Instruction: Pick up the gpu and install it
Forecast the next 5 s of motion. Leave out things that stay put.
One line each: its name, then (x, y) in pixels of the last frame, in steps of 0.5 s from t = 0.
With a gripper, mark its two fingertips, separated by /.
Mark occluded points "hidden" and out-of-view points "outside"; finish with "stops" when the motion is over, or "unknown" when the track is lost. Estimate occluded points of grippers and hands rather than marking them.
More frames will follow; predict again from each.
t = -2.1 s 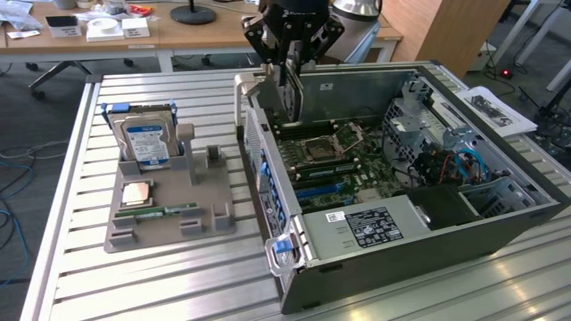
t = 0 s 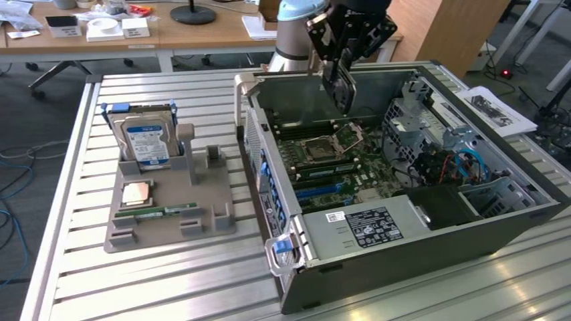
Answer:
graphics card: (335, 80) (346, 79) (357, 78) (366, 77) (377, 76) (387, 75) (394, 75) (397, 75) (399, 76) stops
gripper: (338, 76)/(328, 77) (348, 75)/(338, 76) (358, 74)/(348, 75) (368, 73)/(359, 74) (379, 72)/(370, 73) (390, 72)/(382, 72) (399, 71)/(390, 72) (399, 71)/(390, 72) (402, 72)/(394, 73) (407, 73)/(398, 74) (408, 74)/(400, 74)

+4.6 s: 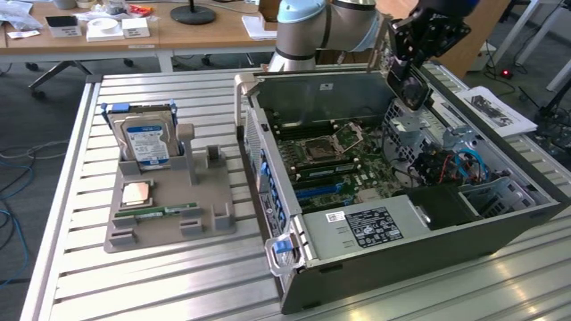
graphics card: (402, 77) (403, 77) (403, 77) (403, 77) (401, 77) (400, 77) (398, 77) (395, 77) (393, 77) stops

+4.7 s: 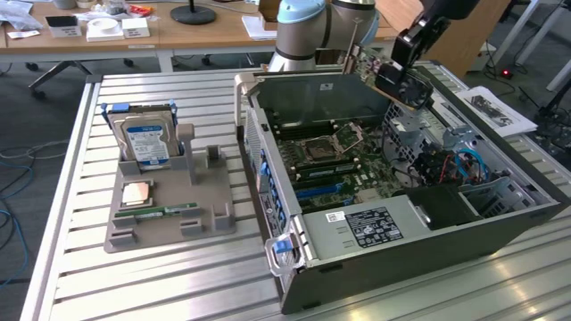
graphics card: (391, 78) (389, 78) (388, 79) (386, 79) (385, 80) (383, 81) (381, 82) (380, 84) (379, 85) stops
gripper: (398, 75)/(393, 78) (396, 75)/(392, 79) (395, 76)/(391, 80) (393, 76)/(391, 81) (392, 77)/(390, 82) (391, 78)/(390, 83) (390, 79)/(390, 84) (389, 80)/(390, 86) stops

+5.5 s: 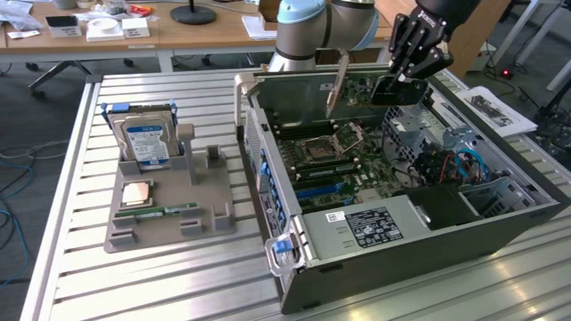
graphics card: (378, 89) (379, 89) (380, 90) (380, 92) (380, 94) (379, 95) (378, 97) (377, 100) (377, 104) (377, 109) (374, 112)
gripper: (388, 84)/(392, 91) (388, 84)/(392, 91) (390, 85)/(395, 92) (390, 86)/(394, 92) (389, 86)/(393, 92) (388, 87)/(392, 93) (386, 89)/(390, 95) (387, 94)/(391, 100) (387, 99)/(392, 106) (386, 102)/(391, 109) (384, 105)/(388, 112)

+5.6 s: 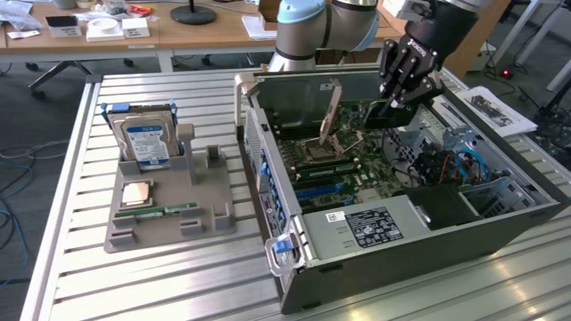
graphics card: (370, 116) (368, 119) (365, 121) (363, 124) (361, 127) (359, 130) (358, 133) (358, 133) (356, 134) (353, 137) (351, 141)
gripper: (380, 109)/(384, 115) (379, 109)/(384, 116) (377, 112)/(382, 119) (374, 116)/(379, 123) (371, 120)/(375, 127) (369, 124)/(374, 131) (369, 126)/(373, 133) (368, 126)/(373, 133) (367, 126)/(372, 133) (365, 130)/(369, 137) (362, 134)/(366, 141)

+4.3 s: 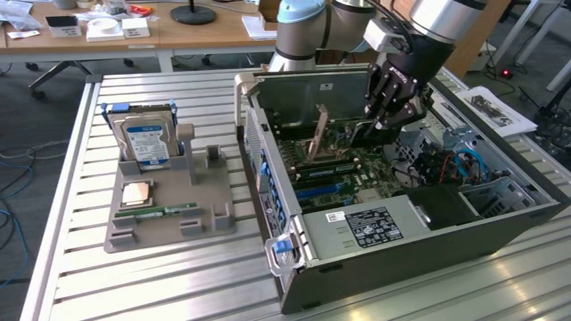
graphics card: (354, 136) (352, 139) (350, 143) (347, 147) (345, 151) (342, 155) (340, 157) (338, 159) (337, 161) stops
gripper: (366, 128)/(370, 135) (363, 132)/(367, 139) (360, 136)/(365, 143) (358, 140)/(363, 147) (356, 144)/(360, 151) (354, 148)/(358, 155) (351, 152)/(355, 159) (350, 153)/(354, 160) (350, 155)/(354, 162) stops

